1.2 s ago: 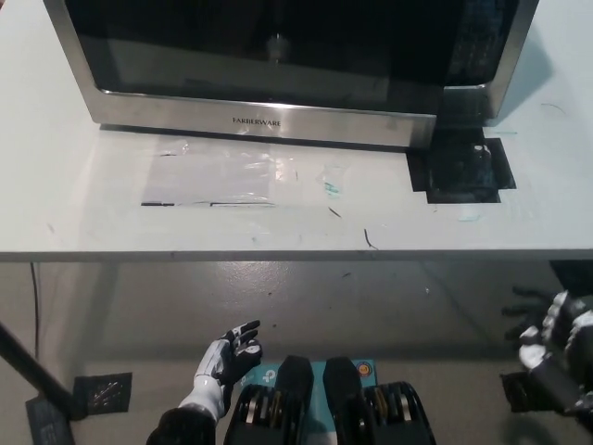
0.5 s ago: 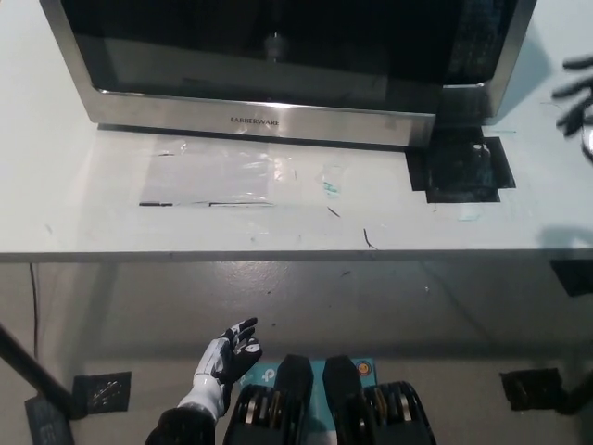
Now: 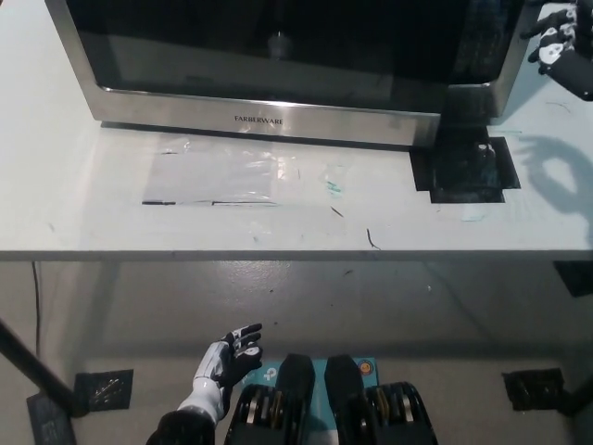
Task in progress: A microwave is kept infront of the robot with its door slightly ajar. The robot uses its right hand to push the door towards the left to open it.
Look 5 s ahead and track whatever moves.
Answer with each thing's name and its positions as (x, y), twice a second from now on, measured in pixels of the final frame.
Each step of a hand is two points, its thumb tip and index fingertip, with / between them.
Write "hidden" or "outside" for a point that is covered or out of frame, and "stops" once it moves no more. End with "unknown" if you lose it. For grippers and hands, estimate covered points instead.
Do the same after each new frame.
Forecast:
microwave door with steel trim: (262, 62) (260, 62) (255, 62) (240, 67) (238, 92) (211, 126) (157, 163) (112, 192) (99, 201) (83, 208) (72, 213)
left robot hand: (259, 350)/(261, 325) (260, 347)/(263, 323) (262, 346)/(265, 321) (262, 344)/(265, 319) (262, 344)/(266, 320) (263, 342)/(266, 319) (263, 336)/(266, 314) (279, 356)/(284, 333) (291, 369)/(296, 346) (276, 345)/(280, 326) (267, 328)/(270, 310)
right robot hand: (539, 70)/(525, 3) (511, 85)/(504, 38) (466, 61)/(473, 24) (447, 65)/(450, 33) (431, 134)/(427, 105) (361, 233)/(356, 187) (274, 294)/(244, 268) (226, 307)/(192, 292) (243, 311)/(211, 286) (402, 352)/(390, 308) (494, 382)/(497, 333)

